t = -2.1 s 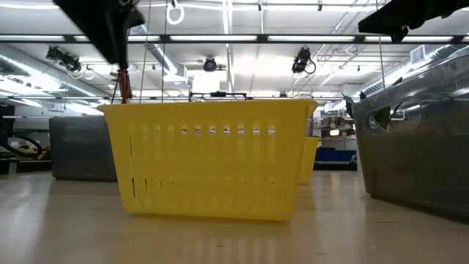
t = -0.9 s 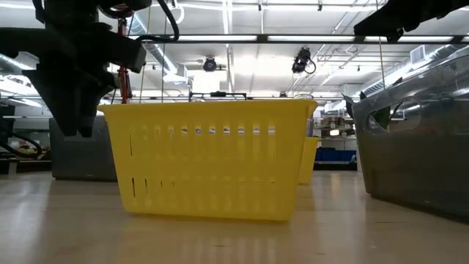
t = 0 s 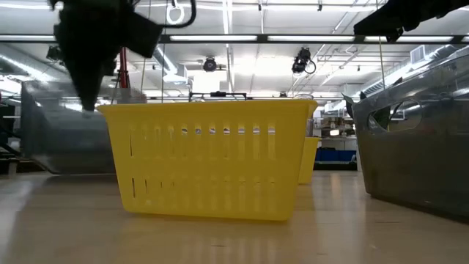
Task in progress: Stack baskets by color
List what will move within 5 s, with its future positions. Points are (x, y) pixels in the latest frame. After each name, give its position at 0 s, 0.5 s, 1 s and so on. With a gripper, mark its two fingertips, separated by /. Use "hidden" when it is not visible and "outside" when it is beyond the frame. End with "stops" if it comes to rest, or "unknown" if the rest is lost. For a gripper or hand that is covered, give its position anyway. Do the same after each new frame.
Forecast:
translucent gray basket: (84, 127) (123, 65) (138, 74) (145, 100) (150, 109) (155, 119) (151, 121) (145, 121) (139, 121) (131, 121) (127, 128)
translucent gray basket: hidden hidden hidden hidden hidden hidden hidden (135, 144) (132, 144) (126, 145) (124, 145)
robot's left gripper: (92, 111)/(92, 110) (152, 39)/(152, 39) (173, 57)/(173, 57) (178, 81)/(179, 81) (183, 90)/(184, 90) (188, 100)/(188, 100) (173, 107)/(173, 107) (167, 106)/(176, 104) (149, 113)/(160, 113) (142, 109)/(143, 109) (141, 110)/(147, 111)
robot's right gripper: (355, 30)/(353, 33) (355, 25)/(353, 28) (357, 22)/(355, 25) (358, 20)/(356, 23) (358, 19)/(355, 23) (362, 11)/(358, 15) (362, 11)/(358, 14) (362, 11)/(358, 15) (359, 13)/(355, 17) stops

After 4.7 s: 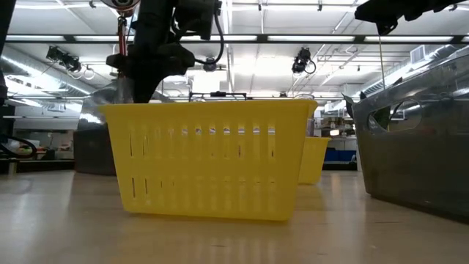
translucent gray basket: (128, 122) (126, 132) (125, 141) (120, 142) (99, 141) (53, 133) stops
translucent gray basket: (124, 145) (124, 146) (124, 146) (120, 146) (99, 147) (54, 139) stops
robot's left gripper: (141, 110)/(145, 110) (138, 109)/(146, 109) (132, 105)/(139, 107) (109, 135)/(112, 137) (65, 118)/(55, 113) (4, 102)/outside (78, 89)/(69, 89) (154, 47)/(148, 30) outside (171, 37)/outside (195, 137)/(169, 126)
robot's right gripper: (357, 14)/(354, 18) (357, 14)/(354, 18) (357, 14)/(354, 17) (357, 14)/(353, 18) (355, 13)/(352, 17) (356, 14)/(353, 18) (359, 20)/(355, 24) (354, 27)/(351, 31) (339, 21)/(337, 25) (332, 30)/(330, 33) (330, 31)/(329, 34)

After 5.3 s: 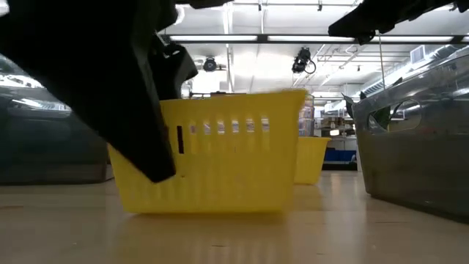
yellow slotted basket: (203, 153) (170, 106) (163, 72) (162, 45) (185, 57) (193, 100) (198, 115) (190, 147) (188, 154) stops
yellow slotted basket: (283, 159) (283, 159) (283, 159) (283, 159) (283, 159) (283, 159) (283, 159) (283, 159) (283, 159) (280, 140) (277, 115)
robot's left gripper: (186, 172)/(169, 177) (112, 124)/(109, 121) outside outside (169, 43)/(169, 42) (185, 96)/(185, 95) (196, 107)/(195, 106) (183, 127)/(181, 124) (268, 96)/(274, 92) (298, 134)/(306, 134) (294, 159)/(297, 160)
robot's right gripper: (331, 31)/(329, 34) (331, 31)/(329, 34) (331, 31)/(329, 34) (331, 30)/(329, 33) (331, 28)/(329, 31) (333, 24)/(330, 27) (337, 16)/(334, 19) (338, 11)/(335, 15) stops

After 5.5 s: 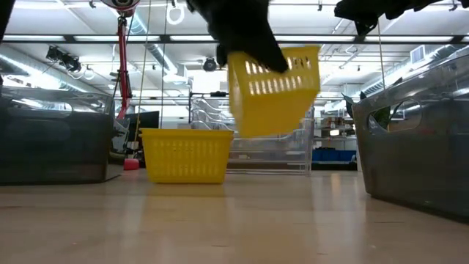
translucent gray basket: (429, 138) (429, 138) (429, 138) (429, 138) (429, 138) (429, 138) (429, 138) (429, 138) (426, 138) (411, 140) (385, 124)
yellow slotted basket: (273, 91) (210, 82) (193, 109) (180, 139) (180, 145) stops
robot's left gripper: (289, 70)/(289, 69) (220, 70)/(220, 69) (197, 118)/(196, 119) (191, 125)/(192, 126) (277, 58)/(282, 49) (360, 41)/(363, 40) (401, 34)/(402, 29) (404, 77)/(397, 75) (405, 98)/(396, 99) (394, 123)/(388, 123) (394, 104)/(394, 103)
robot's right gripper: (339, 9)/(335, 13) (339, 9)/(336, 13) (340, 6)/(336, 11) (340, 5)/(337, 10) (343, 18)/(339, 23) (373, 38)/(368, 44) (402, 42)/(394, 50) (397, 46)/(390, 52) (393, 45)/(387, 51) (390, 35)/(384, 41) outside/(382, 7)

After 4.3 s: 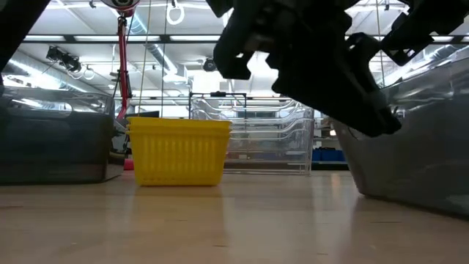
translucent gray basket: (419, 139) (399, 141) (363, 99) (298, 74) (233, 48) (191, 40) (169, 40) (107, 53) (58, 58) (46, 86) (45, 97)
robot's left gripper: (395, 123)/(384, 127) (397, 115)/(397, 114) (350, 64)/(350, 64) (277, 11)/(277, 11) (216, 7)/(216, 7) (192, 16)/(192, 16) (179, 29)/(179, 29) (113, 38)/(113, 38) (54, 34)/(54, 34) (43, 77)/(43, 77) (14, 77)/(14, 77)
robot's right gripper: (391, 42)/(385, 48) (392, 12)/(385, 20) outside/(380, 4) (388, 7)/(382, 12) (388, 7)/(383, 13) (392, 10)/(387, 17) (395, 9)/(389, 15) (371, 10)/(368, 13) outside outside/(343, 2) (334, 3)/(335, 5)

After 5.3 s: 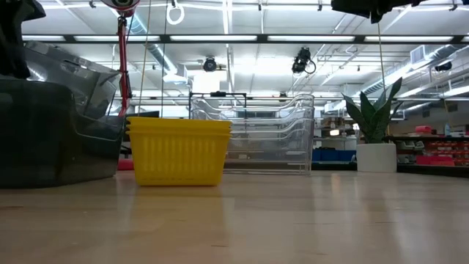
translucent gray basket: (44, 130) (44, 130) (44, 130) (44, 130) (44, 130) (42, 129) (39, 128) (37, 128) stops
translucent gray basket: (44, 138) (44, 138) (44, 138) (44, 138) (44, 138) (41, 139) (38, 139) (35, 140) stops
translucent gray basket: (44, 95) (44, 95) (44, 95) (44, 95) (44, 95) (43, 89) (42, 82) (41, 76) (39, 76) (38, 78) (39, 85)
robot's left gripper: (17, 78)/(6, 76) (15, 80)/outside (58, 53)/(52, 43) (78, 63)/(74, 53) (23, 77)/(13, 72) outside outside outside outside outside (9, 50)/outside
robot's right gripper: (333, 4)/(333, 7) (323, 16)/(323, 18) (314, 24)/(314, 25) (311, 29)/(311, 30) (309, 33)/(309, 34) (308, 25)/(308, 27) (307, 15)/(307, 18) (300, 25)/(300, 27) stops

